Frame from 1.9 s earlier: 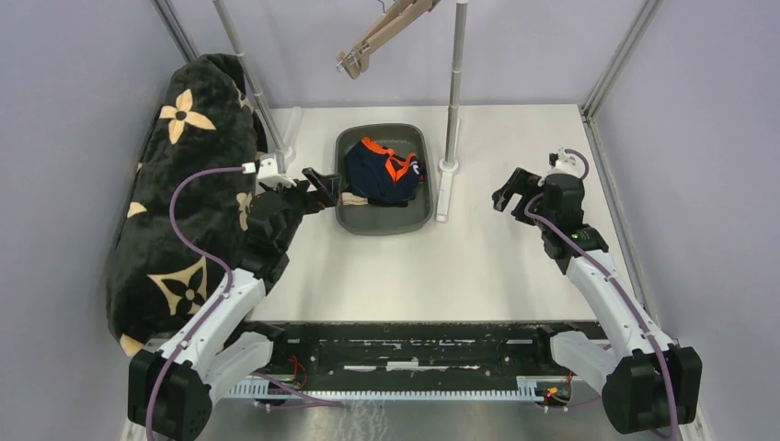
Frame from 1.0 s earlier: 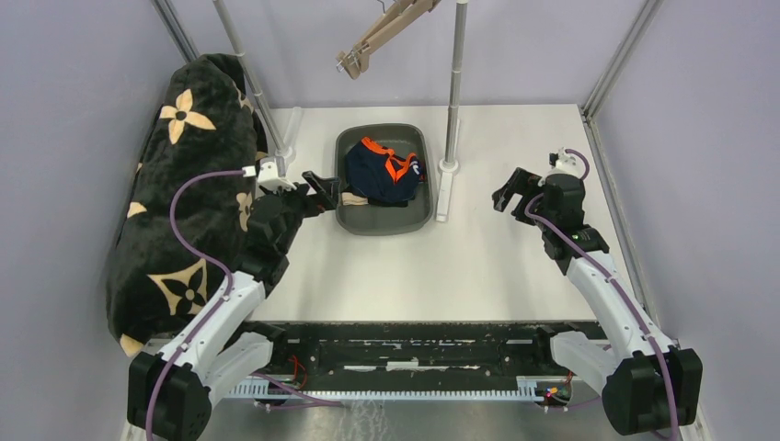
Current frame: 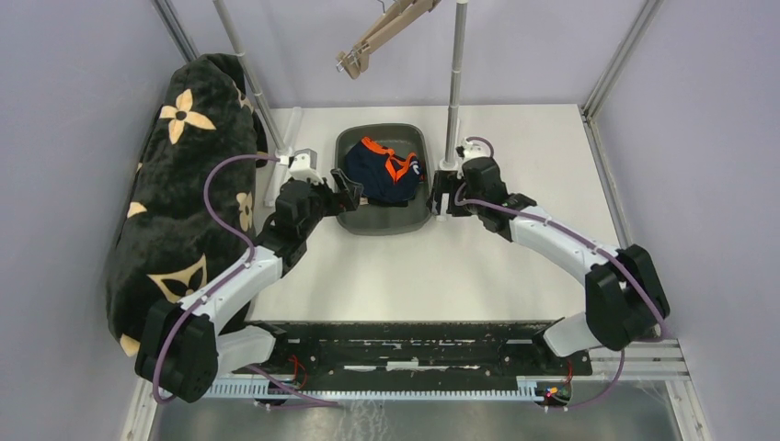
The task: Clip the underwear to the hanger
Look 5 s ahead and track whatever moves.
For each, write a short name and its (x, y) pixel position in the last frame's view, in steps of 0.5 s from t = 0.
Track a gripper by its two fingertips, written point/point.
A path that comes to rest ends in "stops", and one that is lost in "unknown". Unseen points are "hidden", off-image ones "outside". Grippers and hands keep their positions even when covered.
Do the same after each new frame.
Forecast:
navy underwear with orange trim: (383, 171) (383, 171) (383, 171) (381, 171) (364, 161) (357, 157) (358, 157) (358, 157) (359, 158) (365, 158) (373, 166)
black underwear with beige band: (374, 191) (374, 191) (374, 191) (373, 191) (357, 182) (350, 177) (350, 177) (350, 177) (350, 177) (355, 180) (360, 187)
grey plastic bin: (383, 179) (383, 179) (383, 179) (381, 178) (364, 169) (356, 165) stops
robot's left gripper: (332, 190)/(359, 186) (328, 190)/(356, 186) (328, 190)/(357, 185) (328, 190)/(357, 185) (324, 190)/(354, 186) (321, 190)/(351, 185) (342, 167)/(361, 163) (341, 175)/(364, 171) (352, 177)/(352, 177) (350, 155)/(350, 155) (365, 153)/(365, 153)
robot's right gripper: (428, 203)/(456, 202) (421, 202)/(445, 203) (421, 202)/(438, 204) (418, 203)/(433, 205) (399, 189)/(410, 190) (380, 181)/(404, 182) (415, 180)/(443, 180) (432, 182)/(463, 181) (437, 185)/(468, 184) (447, 184)/(479, 184) (463, 182)/(495, 183)

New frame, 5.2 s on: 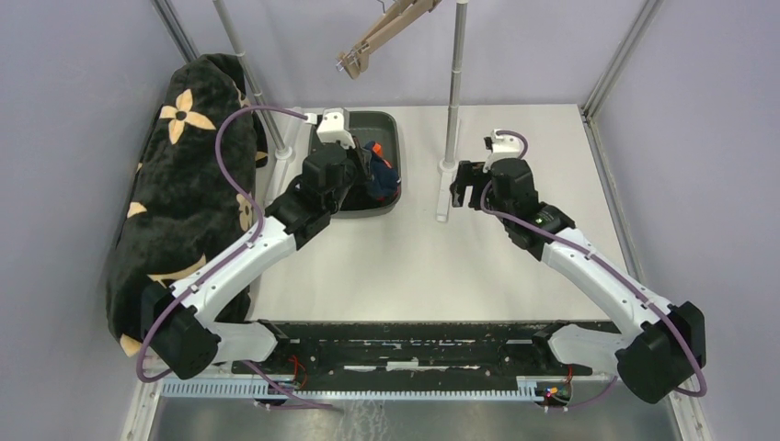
navy underwear with orange trim: (375, 169) (383, 169) (384, 167) (389, 156) (400, 140) (410, 125) (409, 127) (408, 129) (408, 134) (417, 143) (447, 150)
black underwear with beige band: (361, 189) (364, 189) (366, 189) (373, 185) (384, 177) (396, 170) (395, 175) (390, 178) (383, 182) (364, 172) (346, 167)
robot's left gripper: (368, 152)/(368, 152) (382, 143)/(382, 143) (388, 144)/(388, 144) (376, 144)/(390, 144) (325, 152)/(362, 145) (333, 173)/(369, 169) (363, 172)/(394, 174) (380, 174)/(380, 174) (371, 159)/(371, 159) (346, 153)/(346, 153) (339, 146)/(339, 146)
robot's right gripper: (451, 186)/(482, 184) (407, 194)/(430, 184) (373, 187)/(391, 174) (385, 166)/(385, 166) (391, 122)/(391, 122) (403, 88)/(403, 88) (408, 88)/(408, 88) (415, 90)/(415, 90) (414, 101)/(414, 101) (430, 100)/(430, 100) (467, 95)/(467, 95)

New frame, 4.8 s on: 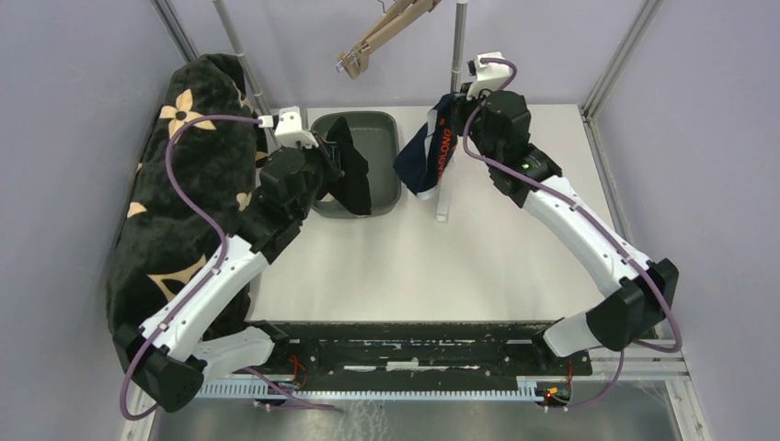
navy underwear with orange trim: (428, 147) (491, 155) (514, 179) (508, 183) (504, 184) (502, 184) (508, 184) (523, 181) (519, 189) (512, 194) (511, 196)
robot's left gripper: (337, 144)/(337, 144) (330, 147)/(330, 147) (319, 151)/(348, 143) (319, 165)/(347, 157) (320, 179)/(347, 171) stops
robot's right gripper: (453, 100)/(453, 100) (511, 100)/(511, 100) (539, 133)/(539, 133) (515, 121)/(543, 128) (495, 158)/(524, 165) (488, 198)/(511, 203) (510, 187)/(510, 187) (544, 141)/(544, 141) (531, 155)/(531, 155) (518, 143)/(518, 143) (516, 177)/(516, 177)

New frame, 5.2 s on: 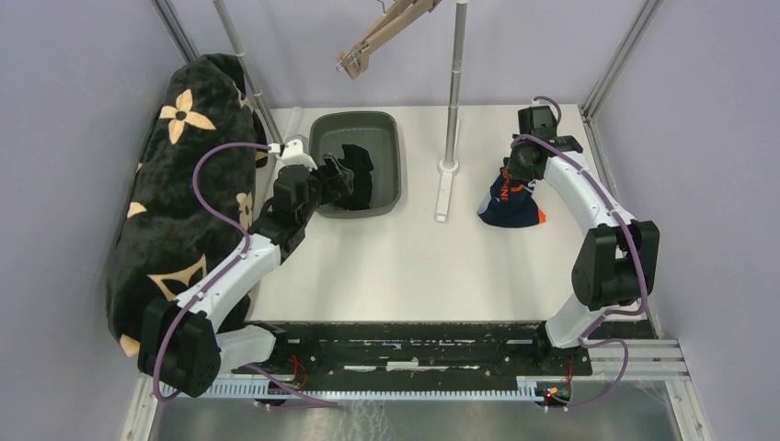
navy underwear with orange trim: (511, 197) (507, 192) (505, 190) (505, 191) (505, 191) (506, 191) (508, 191) (492, 175) (508, 160) (546, 153) (544, 149)
robot's right gripper: (516, 175)/(516, 175) (504, 152)/(507, 153) (480, 167)/(506, 168) (474, 203)/(500, 199) (472, 210)/(496, 203) (479, 207)/(492, 204) (485, 205)/(485, 205) (500, 142)/(500, 142) (523, 132)/(523, 132) (578, 76)/(578, 76) (579, 105)/(579, 105)

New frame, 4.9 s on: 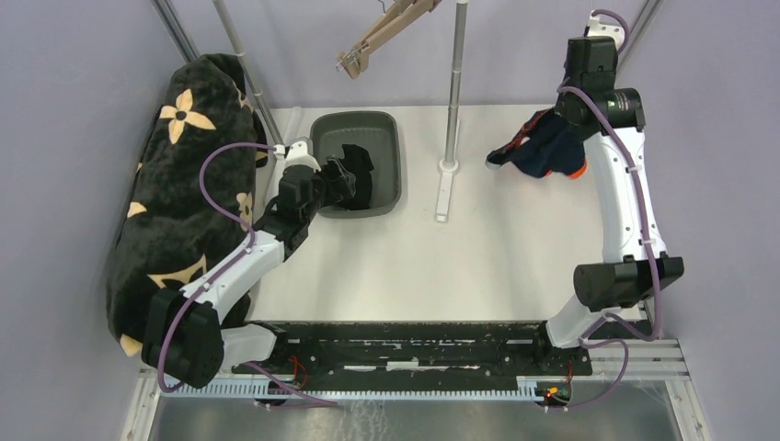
navy underwear with orange trim: (542, 145) (554, 169) (534, 190) (516, 208) (515, 212) (514, 217) (513, 218) (515, 217) (519, 204) (503, 183) (503, 183)
robot's right gripper: (578, 103)/(578, 103) (580, 95)/(580, 95) (571, 93)/(571, 93) (504, 187)/(534, 194) (494, 183)/(523, 186) (464, 181)/(486, 182) (458, 193)/(477, 196) (473, 197)/(473, 197) (501, 140)/(501, 140) (487, 145)/(503, 155) (470, 176)/(489, 178)

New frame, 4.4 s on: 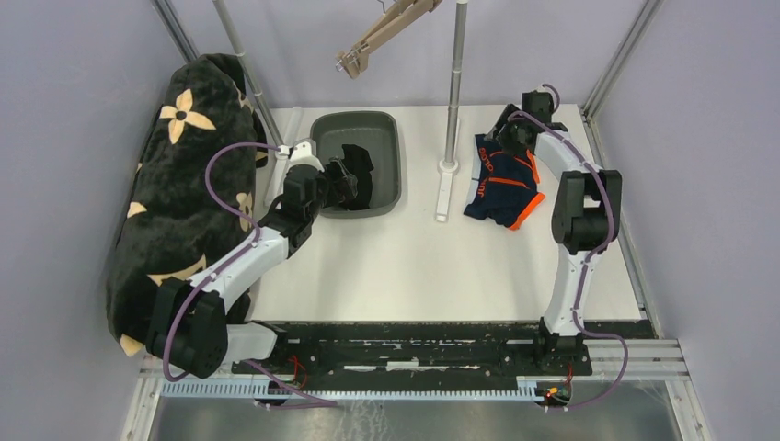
robot's right gripper: (486, 138)/(503, 149) (468, 173)/(486, 176) (479, 189)/(498, 191) (487, 191)/(491, 191) (490, 188)/(493, 188) (491, 187)/(491, 187) (481, 177)/(481, 177) (464, 182)/(480, 184) (456, 197)/(472, 196) (456, 205)/(469, 204) (456, 218)/(464, 218)

